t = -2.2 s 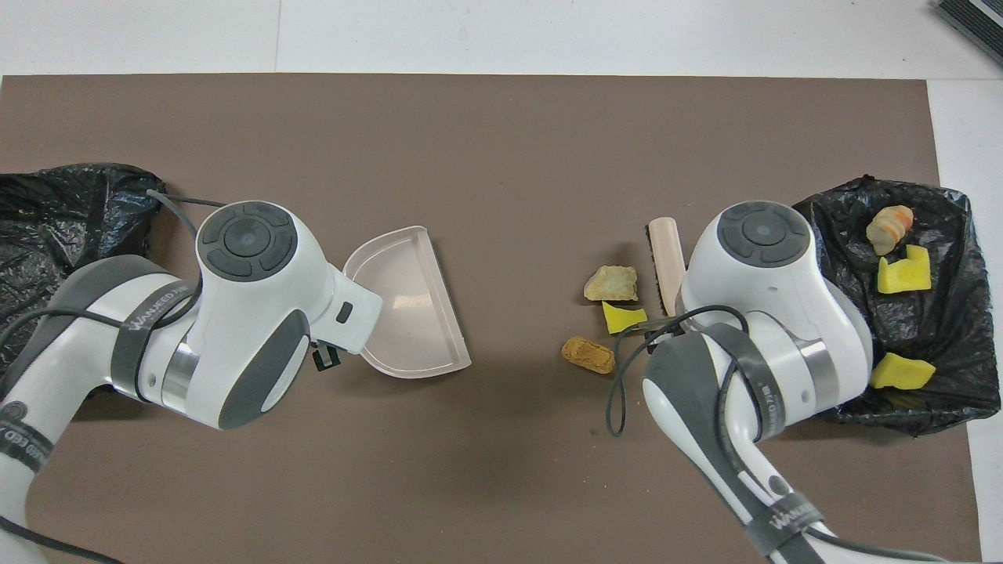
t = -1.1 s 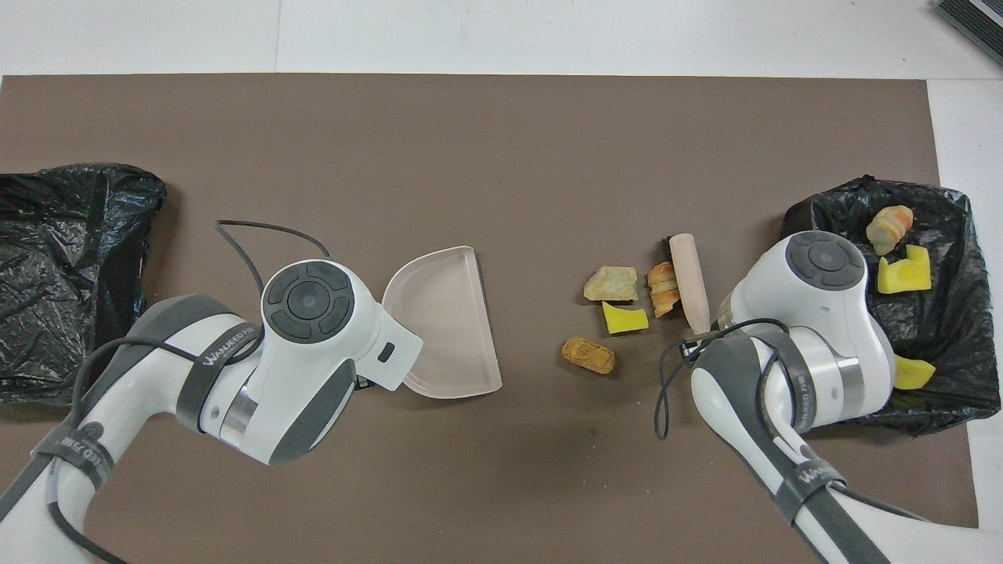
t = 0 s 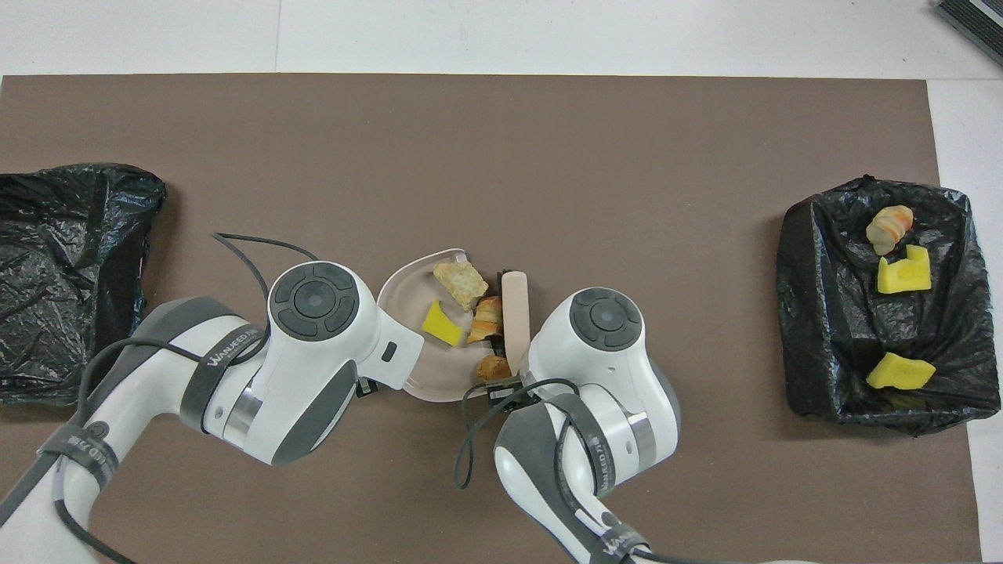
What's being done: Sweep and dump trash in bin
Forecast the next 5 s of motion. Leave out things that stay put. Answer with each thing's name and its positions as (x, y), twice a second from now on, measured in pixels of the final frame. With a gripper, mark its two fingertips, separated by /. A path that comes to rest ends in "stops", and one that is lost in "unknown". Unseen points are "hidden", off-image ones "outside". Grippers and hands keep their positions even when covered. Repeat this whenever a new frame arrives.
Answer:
pale pink dustpan: (423, 329) (422, 331) (422, 331) (422, 331) (422, 331) (421, 330) (402, 325) (333, 300) (225, 255) (122, 231) (27, 236)
beige hand brush: (519, 362) (481, 371) (523, 376) (543, 385) (546, 408) (531, 424) (521, 448) (482, 476) (455, 484) (445, 488) hidden
pale bread chunk: (459, 282) (445, 282) (445, 285) (446, 285) (447, 285) (449, 283) (436, 279) (375, 255) (272, 207) (174, 180) (69, 184)
yellow sponge piece: (442, 324) (412, 313) (407, 310) (408, 310) (409, 309) (410, 308) (396, 302) (331, 275) (223, 228) (123, 203) (21, 204)
striped croissant: (486, 320) (452, 327) (453, 332) (453, 332) (453, 332) (454, 330) (438, 327) (372, 306) (268, 264) (174, 240) (67, 245)
brown oblong nugget: (498, 370) hidden (495, 371) (496, 371) (485, 373) (462, 377) (441, 373) (371, 353) (269, 313) (176, 293) (71, 300)
robot's left gripper: (360, 359)/(354, 340) (359, 362)/(353, 343) (359, 363)/(352, 344) (359, 361)/(353, 342) (359, 360)/(353, 341) (358, 358)/(353, 339) (332, 341)/(329, 322) (266, 303)/(265, 283) (145, 266)/(144, 244) outside outside
robot's right gripper: (523, 406)/(507, 408) (482, 426)/(465, 427) (548, 433)/(530, 434) (568, 448)/(551, 450) (517, 467)/(500, 469) (545, 480)/(528, 481) (522, 519)/(504, 520) (482, 534)/(465, 535) (466, 531)/(449, 531) (482, 524)/(421, 526) (508, 493)/(442, 498)

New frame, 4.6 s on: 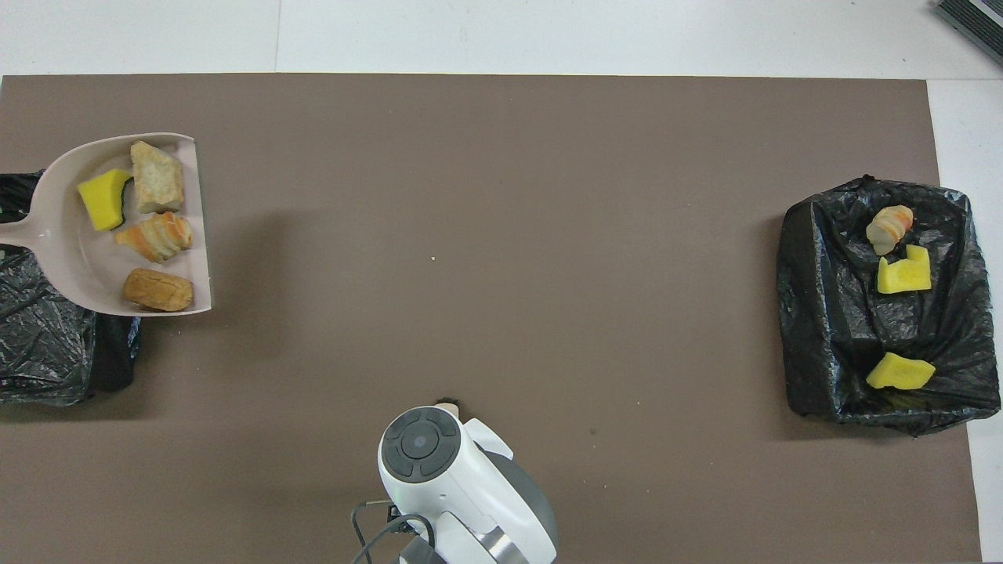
pale pink dustpan: (102, 227) (8, 238) (0, 235) hidden hidden hidden (17, 205) (97, 193) (268, 208) (378, 221) (440, 231)
pale bread chunk: (155, 175) (48, 186) (15, 186) (68, 251) (75, 264) (75, 265) (75, 265) (75, 265) hidden hidden (75, 265)
yellow sponge piece: (103, 199) (1, 205) hidden hidden (6, 295) (6, 295) (6, 295) (6, 295) hidden hidden (6, 295)
striped croissant: (155, 237) (44, 247) (14, 244) (15, 222) (67, 222) (77, 222) (77, 222) (77, 222) hidden hidden (77, 222)
brown oblong nugget: (158, 290) (49, 302) (15, 299) (2, 307) (52, 309) (63, 309) (63, 309) (63, 309) hidden hidden (63, 309)
robot's left gripper: outside outside outside outside outside outside outside outside (211, 262)/(195, 244) (361, 290)/(340, 282) (440, 290)/(419, 289)
robot's right gripper: (484, 521)/(420, 523) (520, 483)/(453, 491) (615, 414)/(546, 440) (748, 330)/(676, 363) (892, 278)/(817, 316) (994, 259)/(918, 293) (996, 262)/(910, 273) (982, 268)/(897, 271) (978, 280)/(893, 283) stops

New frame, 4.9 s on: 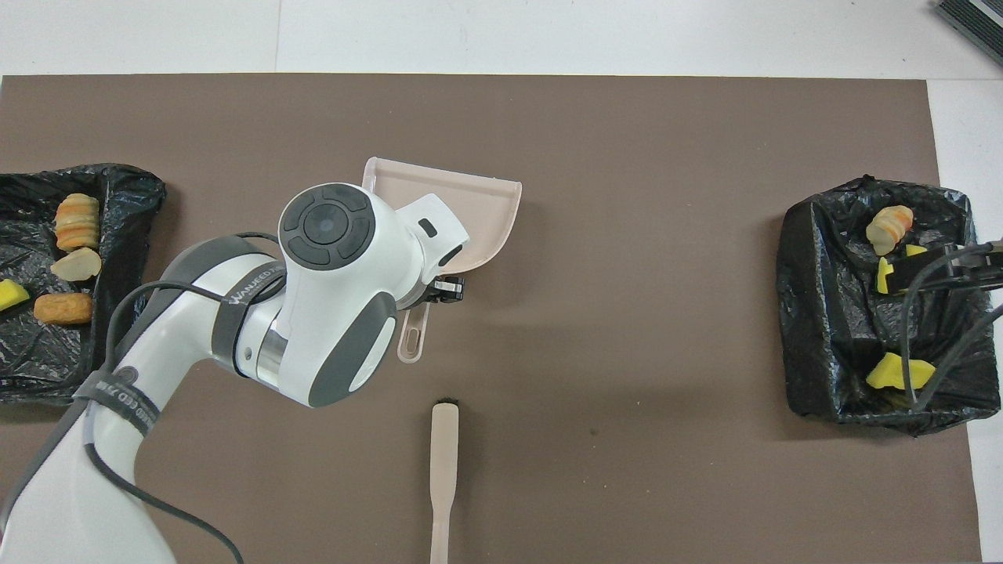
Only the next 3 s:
robot's left gripper: (434, 292)/(413, 290) (450, 287)/(430, 286) (456, 288)/(437, 288) (451, 278)/(415, 279) (408, 236)/(349, 233) (276, 210)/(205, 204) (162, 246)/(73, 236)

